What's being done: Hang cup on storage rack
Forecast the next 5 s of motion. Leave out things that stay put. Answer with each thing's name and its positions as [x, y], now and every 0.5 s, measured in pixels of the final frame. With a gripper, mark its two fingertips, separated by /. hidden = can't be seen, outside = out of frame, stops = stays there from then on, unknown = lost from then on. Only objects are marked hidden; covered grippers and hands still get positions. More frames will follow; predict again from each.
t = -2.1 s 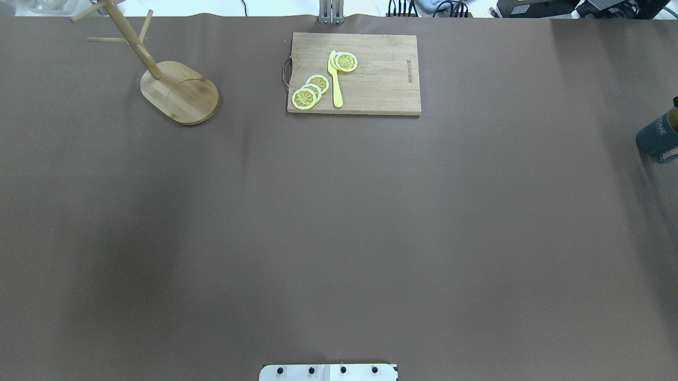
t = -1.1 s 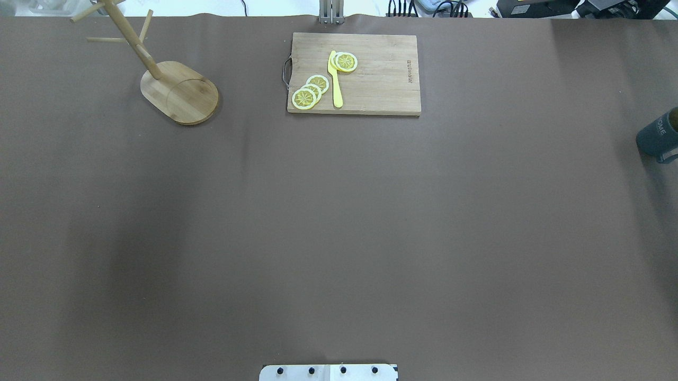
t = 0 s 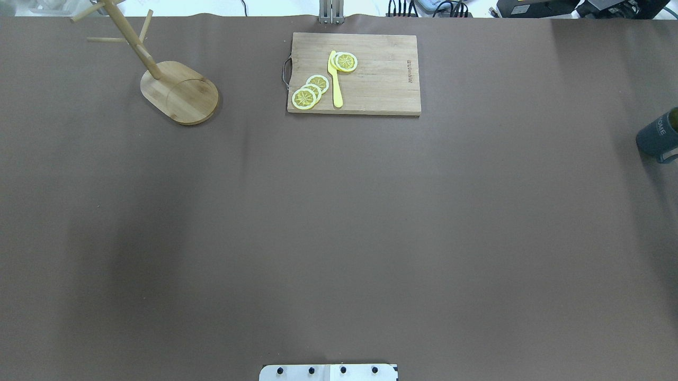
blue mug: [663, 135] [662, 134] [659, 126] [652, 105] [613, 94] [560, 87] [504, 88] [439, 123] [388, 153] [353, 158] [337, 157]
robot's right gripper: outside outside outside outside [664, 72]/[665, 73] [607, 67]/[608, 68] [531, 90]/[532, 91] [463, 126]/[465, 127] [408, 154]/[409, 155] [373, 162]/[375, 163] [359, 161]/[361, 162]

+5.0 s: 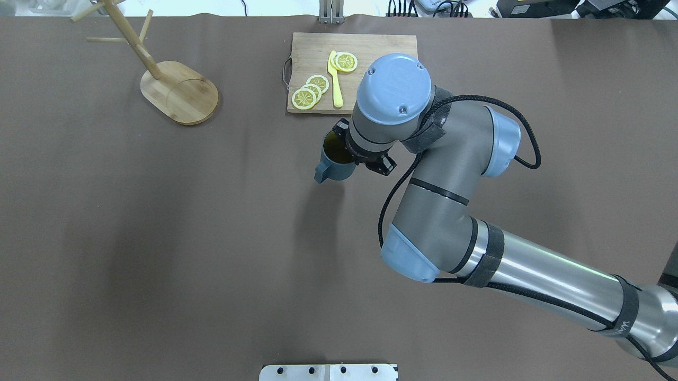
blue mug: [337, 157] [330, 172] [330, 179] [329, 184] stops
robot's left gripper: outside outside outside outside outside outside outside/[17, 64] [105, 90]/[142, 84] [206, 119]/[243, 118] [258, 156]/[294, 162] [285, 199]/[321, 209]
robot's right gripper: [360, 160]/[361, 161] [351, 175]/[352, 176] [349, 180]/[350, 181] [349, 184]/[352, 187] [335, 171]/[361, 193] [348, 139]/[382, 167] [424, 89]/[459, 116] [503, 61]/[544, 81] [534, 52]/[576, 70] stops

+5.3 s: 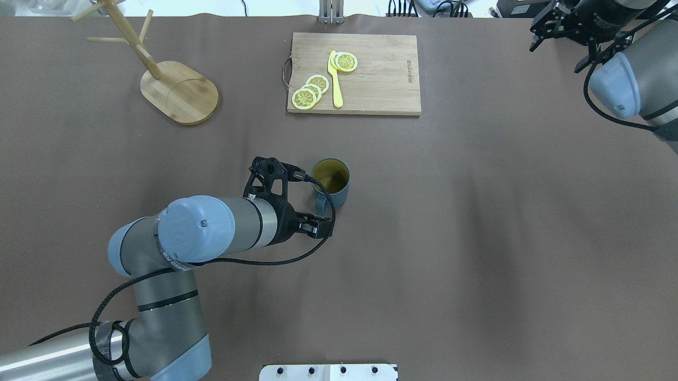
robot's left gripper: [292, 211]/[327, 222] [295, 222]/[331, 235] [297, 222]/[331, 238] [298, 222]/[332, 237] [305, 220]/[337, 235] [306, 220]/[338, 235] [310, 221]/[337, 233] [313, 219]/[337, 230] [313, 214]/[337, 224] [314, 206]/[336, 215] [319, 206]/[331, 211]

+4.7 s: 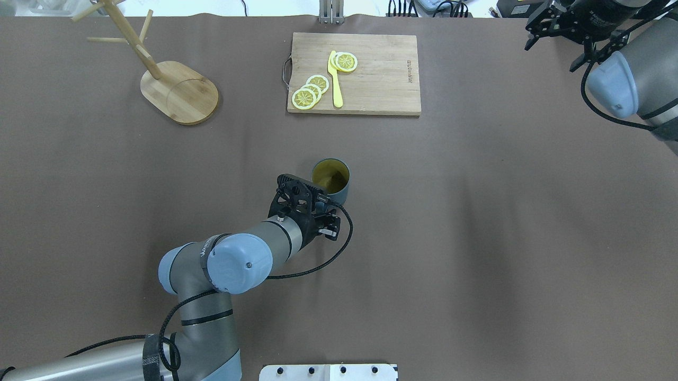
blue mug: [331, 185] [327, 181] [331, 171] [329, 146] [299, 109] [259, 69] [218, 58] [178, 47] [172, 31] [174, 14] [180, 2]
robot's left gripper: [315, 205]/[335, 213] [322, 206]/[329, 209] [326, 199]/[333, 202] [330, 177]/[338, 179] [309, 136]/[317, 136] [261, 97]/[267, 94] [212, 92]/[215, 87] [181, 68]/[182, 60] [192, 42]/[191, 32] [190, 20]/[187, 10] [183, 11]/[178, 1]

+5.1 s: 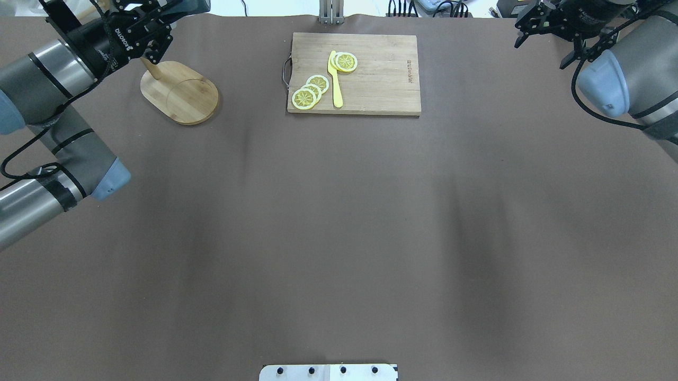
blue mug: [182, 1] [188, 0] [180, 0] hidden hidden hidden hidden hidden hidden [162, 0] [160, 0]
robot's left gripper: [186, 8]/outside [191, 4]/outside [183, 3]/outside outside outside outside outside outside outside outside [163, 0]/outside

